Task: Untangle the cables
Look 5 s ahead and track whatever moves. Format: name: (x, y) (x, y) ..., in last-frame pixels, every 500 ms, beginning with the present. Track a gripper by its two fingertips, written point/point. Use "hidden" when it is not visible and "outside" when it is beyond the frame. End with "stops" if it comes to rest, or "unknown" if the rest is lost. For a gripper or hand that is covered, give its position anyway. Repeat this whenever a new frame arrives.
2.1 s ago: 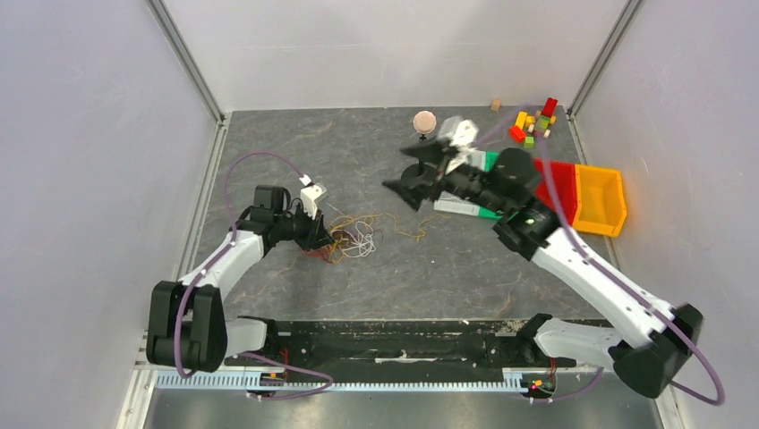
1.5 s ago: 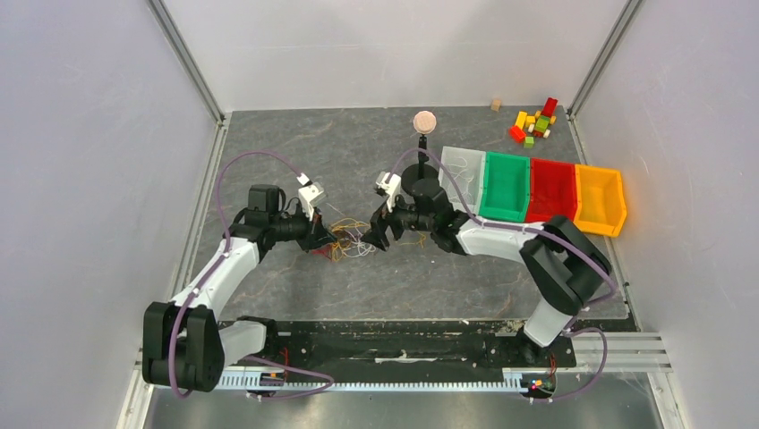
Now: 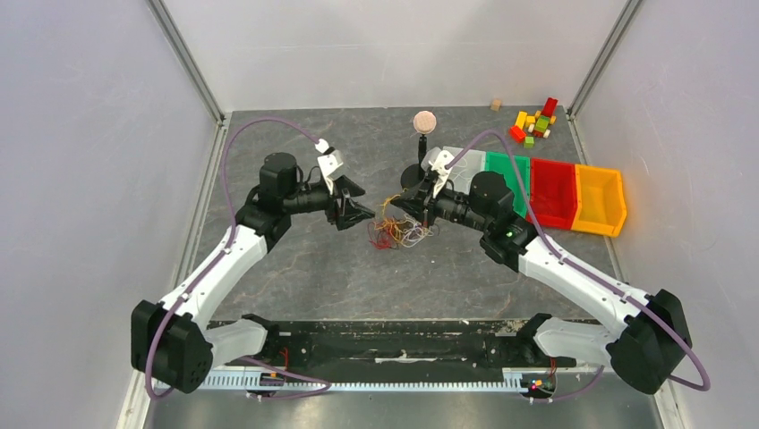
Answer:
tangled cable bundle: (397, 231) (393, 232) (378, 239) (370, 243) (368, 248) stops
yellow cable: (395, 218) (397, 208) (416, 158) (426, 141) (428, 148) (604, 93) (602, 146) (592, 186) (595, 194) hidden (596, 199)
dark brown cable: (391, 231) (389, 232) (380, 239) (375, 244) stops
robot's left gripper: (366, 194)/(375, 213) (378, 217)/(378, 217) (333, 247)/(333, 247) (301, 233)/(310, 247) (301, 210)/(313, 229) (303, 207)/(315, 226) (304, 209)/(317, 228) (305, 212)/(318, 229) (305, 211)/(318, 228) (305, 212)/(319, 229) (304, 218)/(318, 235)
robot's right gripper: (391, 199)/(391, 199) (391, 192)/(391, 191) (420, 125)/(420, 125) (422, 133)/(423, 132) (503, 117)/(504, 117) (621, 100)/(622, 100) (624, 107)/(624, 107) (595, 180)/(595, 180) (606, 194)/(606, 194) (601, 207)/(606, 206) (580, 175)/(615, 164)

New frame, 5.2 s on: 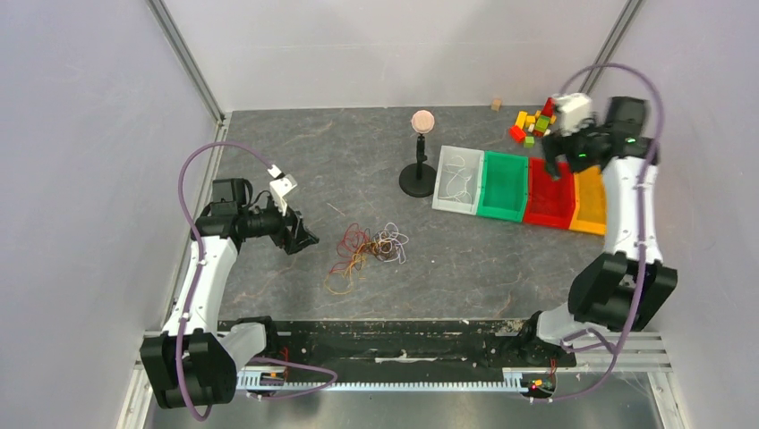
tangled cable bundle: (368, 251) (368, 251) (366, 255) (377, 246) (380, 247) (384, 243) (389, 245) (392, 254) (383, 251) (370, 248) (362, 252)
dark brown cable: (376, 245) (376, 245) (376, 246) (360, 212) (334, 161) (294, 133) (282, 130) (303, 141) (330, 176) (352, 209) (346, 216)
robot's left gripper: (304, 222)/(318, 239) (328, 239)/(338, 252) (367, 245)/(374, 251) (357, 199)/(357, 199) (304, 84)/(304, 84) outside outside (232, 4)/(232, 4) (223, 4)/(223, 4) (291, 172)/(294, 171) (318, 195)/(329, 210)
robot's right gripper: (542, 169)/(571, 154) (399, 232)/(411, 208) (384, 244)/(394, 223) (391, 242)/(397, 232) (393, 243)/(399, 232) (397, 248)/(406, 232) (401, 255)/(412, 236) (351, 228)/(363, 196) (332, 224)/(332, 224) (328, 187)/(328, 186) (330, 185)/(330, 184)

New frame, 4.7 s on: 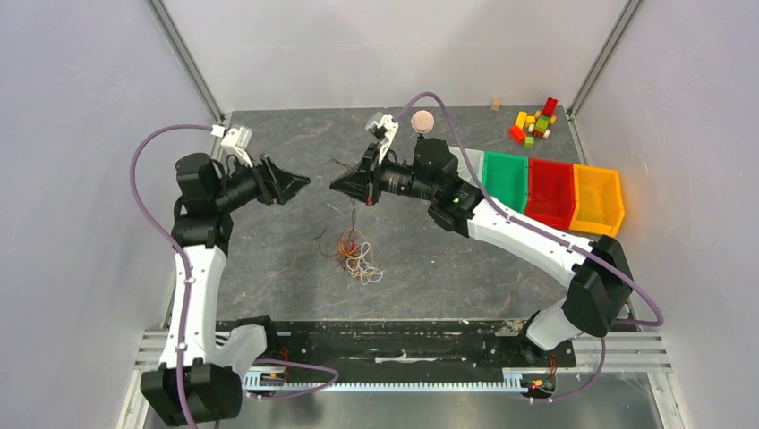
tangled cable bundle: (356, 254) (369, 250) (370, 249) (367, 245) (363, 241) (361, 237) (362, 259) (368, 262) stops
dark brown cable: (345, 216) (346, 216) (339, 231) (341, 213) (342, 195) (341, 180) (327, 153) (336, 152) (335, 146) (359, 172) (393, 211)
robot's left gripper: (293, 175)/(309, 179) (352, 206)/(359, 222) (364, 206)/(364, 206) (367, 195)/(367, 195) (358, 170)/(358, 170) (329, 110)/(329, 110) (289, 42)/(289, 42) (290, 56)/(290, 56) (293, 53)/(293, 53) (309, 120)/(309, 120) (368, 204)/(368, 204)
robot's right gripper: (330, 185)/(331, 184) (330, 187)/(330, 187) (346, 187)/(358, 171) (360, 253)/(369, 224) (360, 249)/(365, 237) (367, 252)/(367, 251) (379, 271)/(380, 268) (390, 263)/(402, 241) (363, 230)/(376, 204) (368, 187)/(369, 187) (390, 161)/(390, 161)

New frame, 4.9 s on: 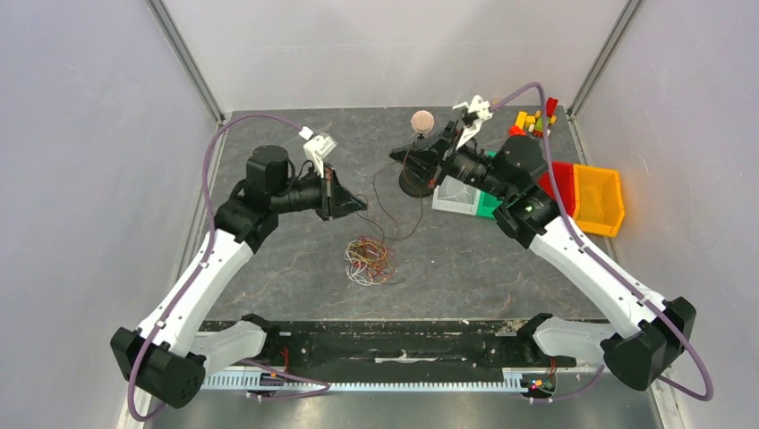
dark brown cable: (394, 209) (383, 227) (376, 223) (381, 221) (451, 169) (513, 114) (542, 78) (547, 65) (541, 89) (541, 79) (542, 73)
robot's left gripper: (367, 205)/(367, 205) (377, 198)/(377, 198) (382, 191)/(382, 191) (384, 183)/(384, 183) (362, 176)/(375, 183) (355, 186)/(371, 192) stops
robot's right gripper: (390, 153)/(390, 152) (386, 206)/(389, 199) (381, 219)/(388, 198) (374, 220)/(375, 219) (444, 154)/(444, 154) (519, 76)/(519, 76) (551, 24)/(551, 24) (568, 6)/(568, 6) (551, 47)/(551, 47) (551, 37)/(551, 37) (566, 12)/(567, 12)

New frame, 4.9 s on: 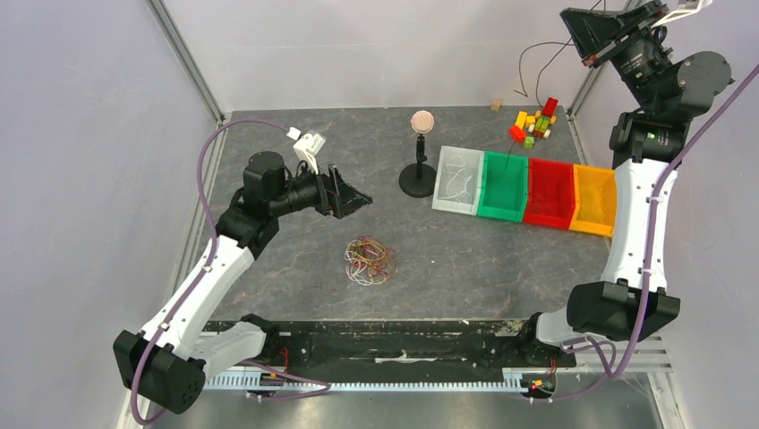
dark brown cable: (544, 69) (524, 114) (512, 143) (501, 146) (492, 159) (488, 174) (485, 177) (502, 181) (502, 184) stops
robot's right gripper: (567, 9)/(568, 9) (527, 73)/(528, 73) (515, 111)/(515, 111) (489, 99)/(490, 99) (496, 135)/(496, 136) (472, 131)/(473, 132) (499, 151)/(499, 151) (530, 143)/(530, 143) (511, 160)/(511, 160) (500, 182)/(501, 182) (501, 197)/(502, 197)

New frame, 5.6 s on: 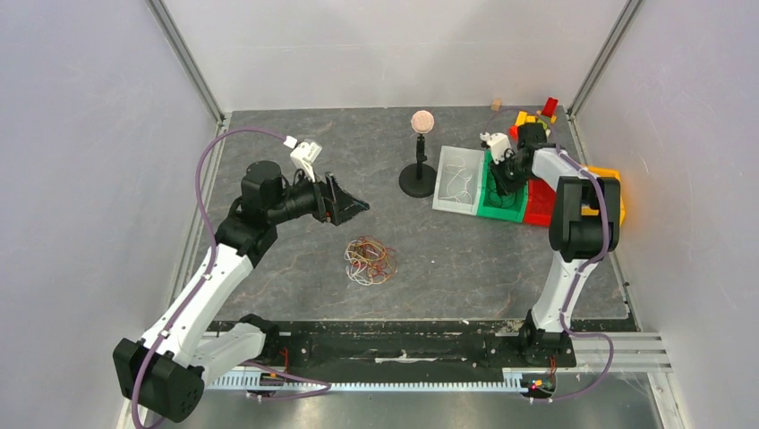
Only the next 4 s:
robot's left gripper: (351, 197)/(368, 204) (348, 201)/(365, 207) (329, 222)/(345, 224) (341, 243)/(348, 244) (348, 241)/(353, 245) (345, 240)/(349, 242) (353, 239)/(353, 239) (323, 195)/(323, 195) (310, 158)/(310, 158)
robot's right gripper: (499, 193)/(501, 191) (495, 180)/(513, 169) (444, 195)/(462, 177) (377, 250)/(388, 232) (374, 250)/(382, 241) (377, 252)/(384, 244) (378, 252)/(384, 244) (384, 250)/(391, 241) (393, 260)/(403, 246)

